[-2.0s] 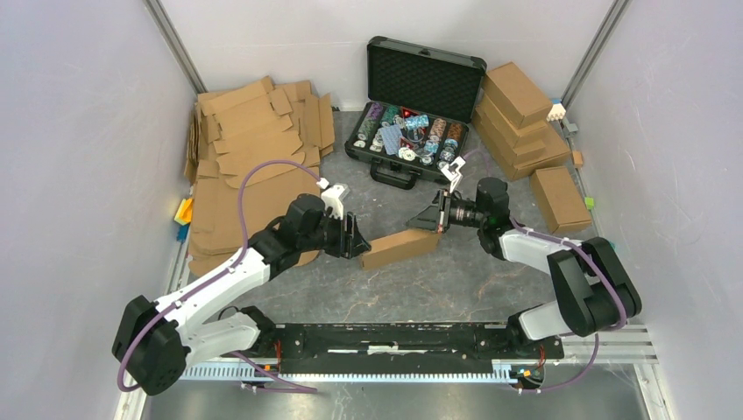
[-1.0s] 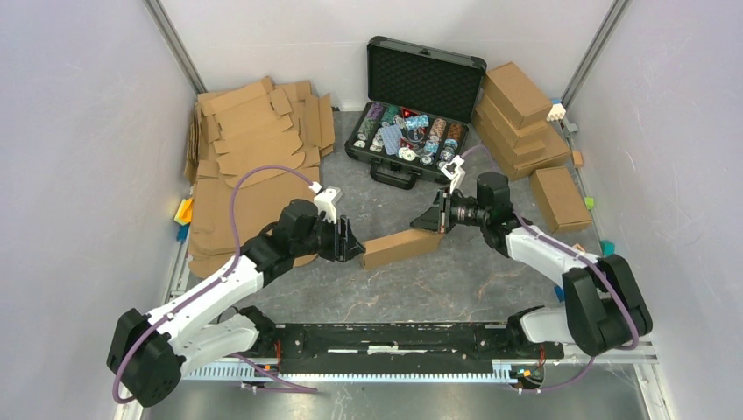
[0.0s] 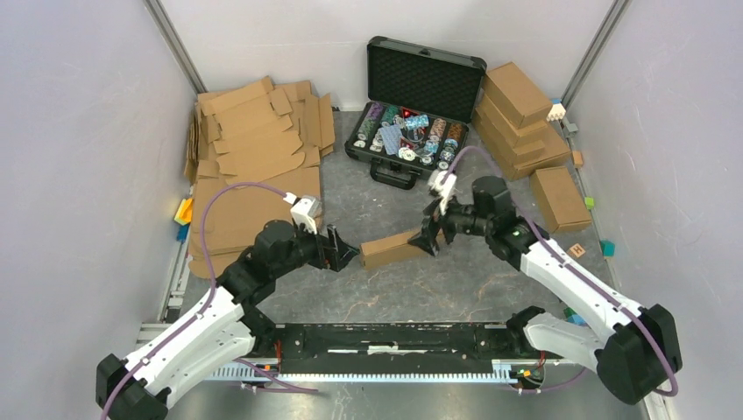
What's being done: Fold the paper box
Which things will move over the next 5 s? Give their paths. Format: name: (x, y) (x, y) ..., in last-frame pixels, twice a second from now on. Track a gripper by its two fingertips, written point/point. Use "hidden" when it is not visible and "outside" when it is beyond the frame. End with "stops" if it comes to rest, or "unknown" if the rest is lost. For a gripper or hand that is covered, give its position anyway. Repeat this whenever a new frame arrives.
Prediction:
brown cardboard box: (401, 248) (401, 248) (401, 248) (404, 252) (400, 252) (399, 239) (394, 233) (386, 227) (382, 220) (386, 218) (389, 219)
robot's left gripper: (335, 241)/(357, 248) (325, 249)/(350, 243) (330, 252)/(354, 246) (326, 250)/(351, 245) (327, 254)/(351, 248) (347, 257)/(356, 235) (354, 246)/(356, 222) (351, 231)/(351, 221) (347, 220)/(349, 212) (354, 212)/(356, 206) (354, 212)/(355, 208)
robot's right gripper: (409, 239)/(423, 212) (403, 250)/(408, 214) (398, 250)/(391, 216) (401, 265)/(393, 241) (398, 260)/(395, 248) (399, 247)/(398, 236) (388, 241)/(389, 230) (390, 258)/(394, 224) (402, 241)/(428, 211) (432, 211)/(460, 202) (429, 222)/(440, 218)

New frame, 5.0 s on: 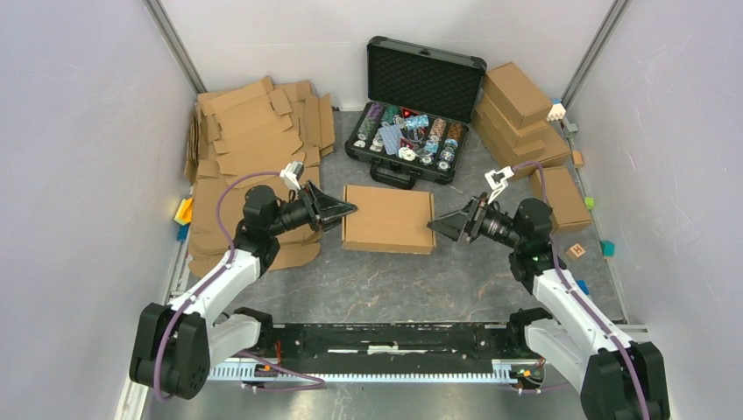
brown cardboard box: (389, 219) (391, 214) (395, 218) (414, 177) (498, 102) (530, 71) (537, 79) (530, 87) stops
robot's left gripper: (354, 212)/(356, 207) (357, 204)/(356, 200) (363, 206)/(362, 199) (342, 204)/(351, 192) (328, 208)/(342, 197) (329, 215)/(343, 202) (330, 220)/(344, 207) (330, 221)/(345, 208) (331, 222)/(345, 209) (327, 224)/(345, 215) (311, 212)/(341, 216)
robot's right gripper: (429, 222)/(440, 217) (430, 227)/(433, 222) (432, 227)/(431, 226) (450, 193)/(450, 193) (521, 128)/(520, 132) (552, 90)/(550, 96) (554, 100)/(552, 107) (536, 97)/(534, 114) (530, 109)/(528, 131) (519, 146)/(537, 156) (508, 200)/(541, 202)

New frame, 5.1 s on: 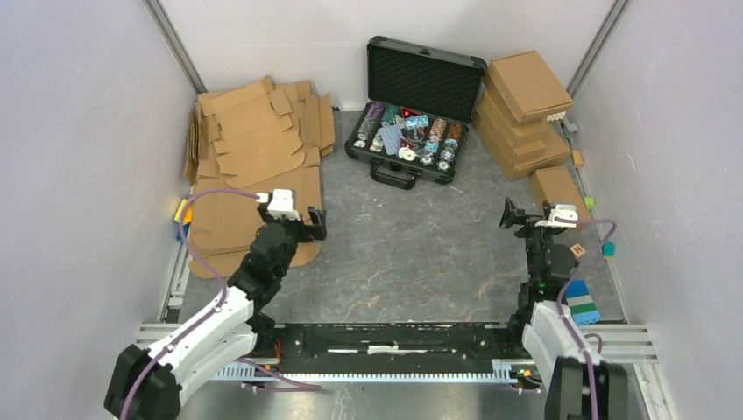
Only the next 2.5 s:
robot's left gripper: (292, 207)/(323, 209) (258, 214)/(286, 209) (263, 200)/(292, 198) stops

